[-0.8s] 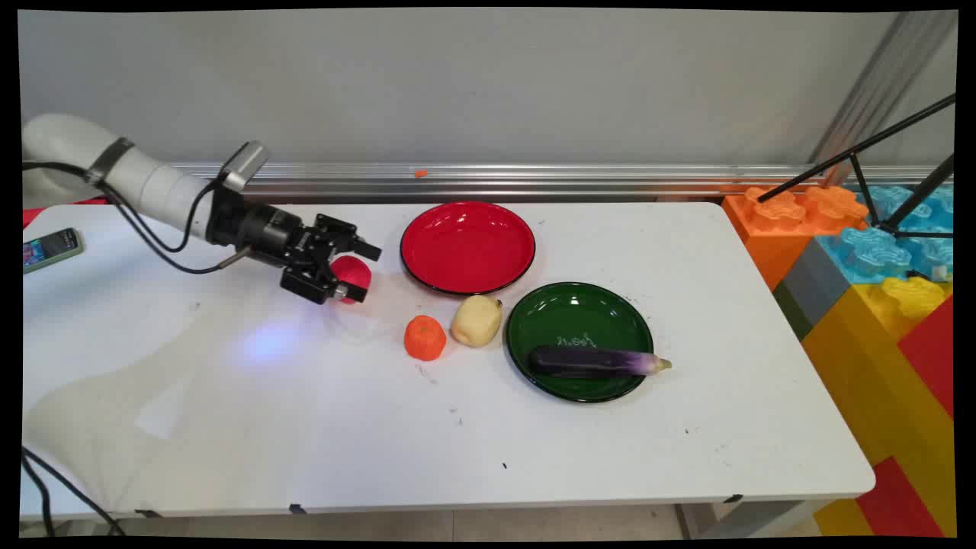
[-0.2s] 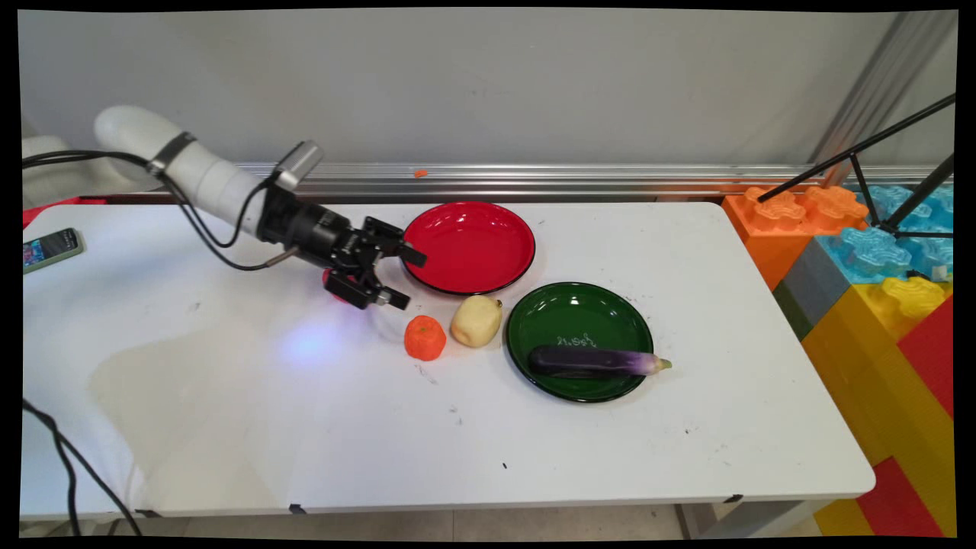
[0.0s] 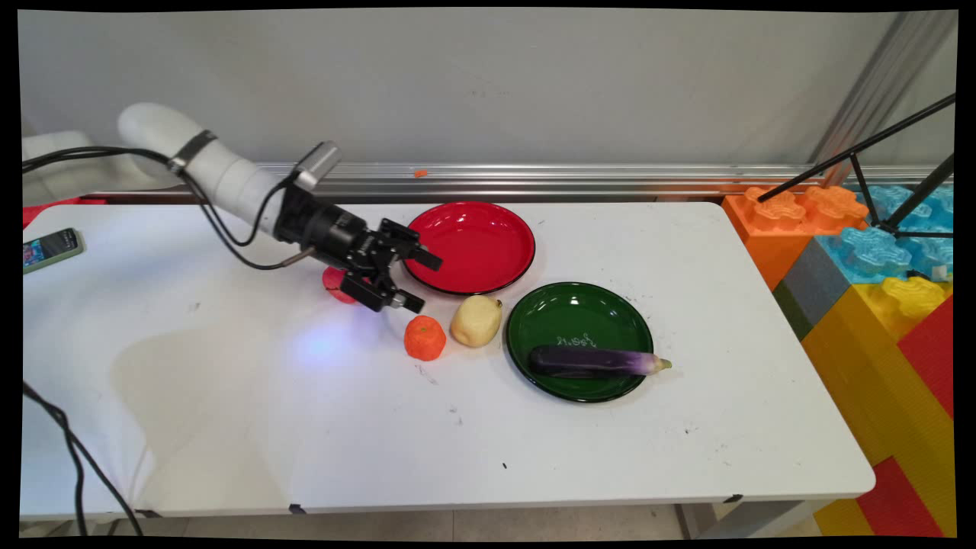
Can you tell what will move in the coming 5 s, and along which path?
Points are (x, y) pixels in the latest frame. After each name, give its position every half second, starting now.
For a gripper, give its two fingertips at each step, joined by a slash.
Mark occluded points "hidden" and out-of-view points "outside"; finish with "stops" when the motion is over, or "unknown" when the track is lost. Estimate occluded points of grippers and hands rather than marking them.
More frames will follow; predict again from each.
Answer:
purple eggplant: (592, 361) (592, 361) (592, 361) (592, 361) (592, 361) (592, 361) (594, 359) (597, 355) (599, 344) (595, 321) (569, 308)
robot gripper: (439, 265)/(421, 307) (479, 278)/(461, 319) (518, 293)/(500, 332) (543, 308)/(524, 347) (559, 322)/(540, 362) (570, 331)/(549, 370) (577, 335)/(557, 370) (580, 338)/(566, 367) (585, 330)/(572, 358) (584, 307)/(571, 335) (559, 295)/(546, 322)

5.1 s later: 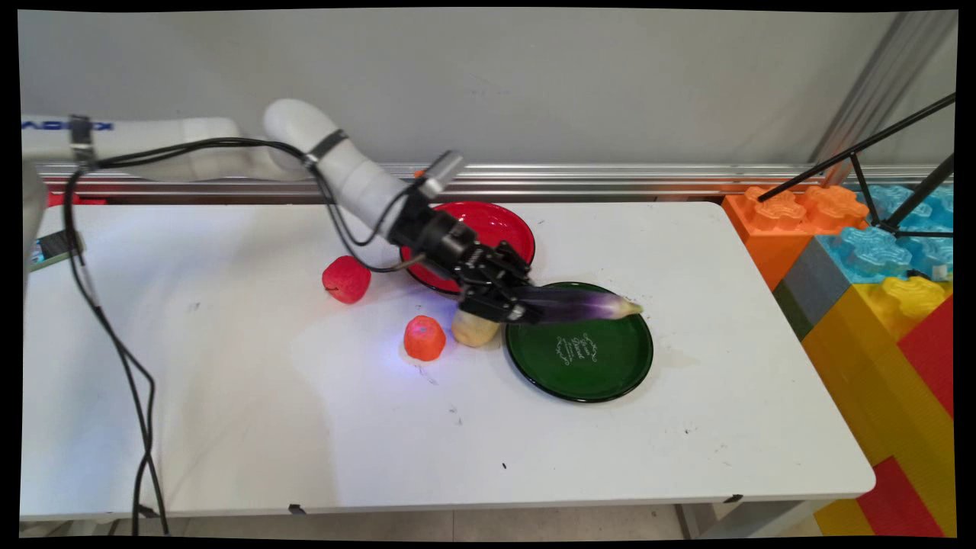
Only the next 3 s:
purple eggplant: (560, 307) (505, 317) (439, 340) (397, 363) (400, 369) (404, 375) (407, 380)
robot gripper: (549, 293)/(537, 320) (492, 301)/(478, 330) (425, 325)/(410, 352) (386, 346)/(372, 376) (393, 351)/(375, 382) (400, 355)/(377, 389) (406, 358)/(380, 395)

